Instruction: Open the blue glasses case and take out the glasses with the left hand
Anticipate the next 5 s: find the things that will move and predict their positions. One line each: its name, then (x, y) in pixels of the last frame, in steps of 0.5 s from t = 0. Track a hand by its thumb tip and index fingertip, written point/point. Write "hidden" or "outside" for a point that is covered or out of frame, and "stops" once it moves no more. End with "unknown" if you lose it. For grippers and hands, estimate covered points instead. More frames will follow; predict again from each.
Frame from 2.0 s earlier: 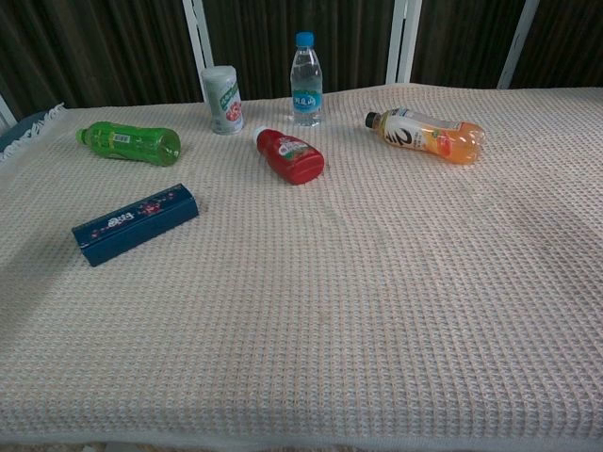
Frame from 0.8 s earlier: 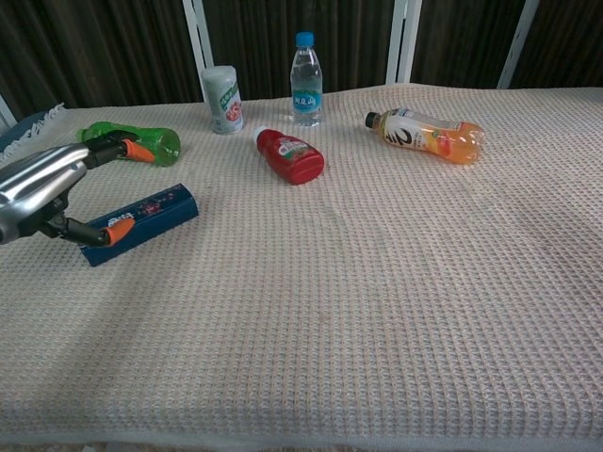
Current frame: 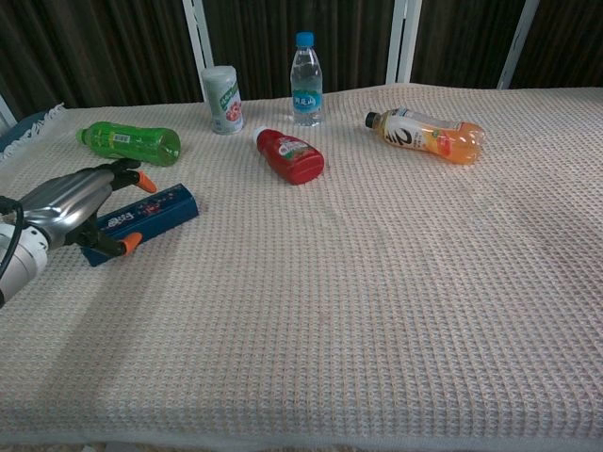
blue glasses case: (136, 224) (133, 221) (131, 220) (130, 220) (128, 221) (118, 216) (118, 218) (118, 219) (118, 219) (112, 234) (100, 267)
left hand: (139, 235)/(154, 190) (121, 232)/(132, 189) (122, 224)/(133, 195) (120, 225)/(130, 204) (117, 219)/(127, 205) (104, 192)/(111, 185) (100, 187)/(110, 144) (67, 191)/(95, 190) (51, 217)/(78, 221) (46, 241)/(76, 250) (80, 278)/(117, 286)

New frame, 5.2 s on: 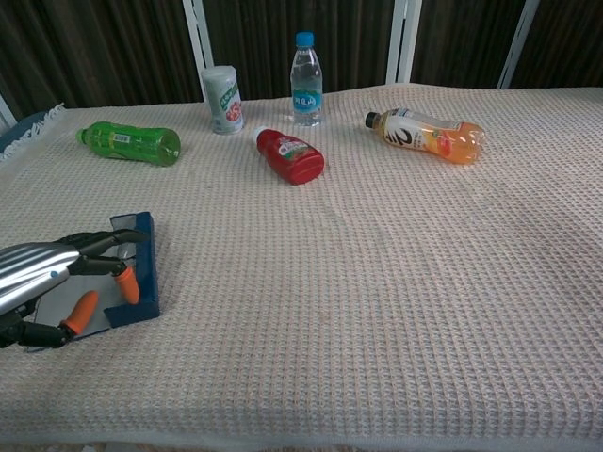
blue glasses case: (94, 281) (82, 318) (80, 324) (80, 324) (79, 327) (78, 331) stops
wire-frame glasses: (124, 263) (106, 288) (100, 294) (100, 294) (95, 295) (87, 300) stops
left hand: (94, 293)/(135, 301) (133, 281)/(176, 280) (138, 231)/(175, 233) (102, 207)/(126, 229) (69, 227)/(88, 251) (61, 234)/(85, 241) (82, 240)/(114, 219) (91, 268)/(120, 246) (94, 281)/(116, 265) (94, 281)/(111, 271) (94, 277)/(110, 267)

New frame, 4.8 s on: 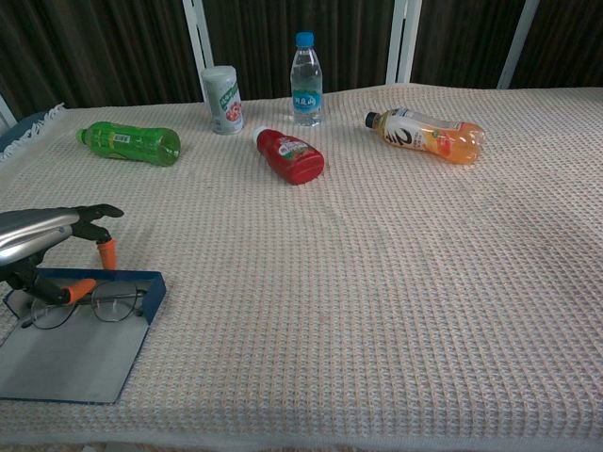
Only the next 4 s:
blue glasses case: (74, 334) (74, 323) (104, 272) (115, 236) (112, 227) (112, 207) (122, 217) stops
wire-frame glasses: (83, 304) (84, 294) (107, 244) (112, 222) (96, 251) (91, 271) stops
left hand: (94, 281)/(110, 271) (93, 271)/(109, 262) (113, 222)/(125, 213) (117, 191)/(128, 180) (115, 187)/(123, 175) (113, 168)/(122, 156) (127, 187)/(139, 165) (106, 187)/(121, 123) outside

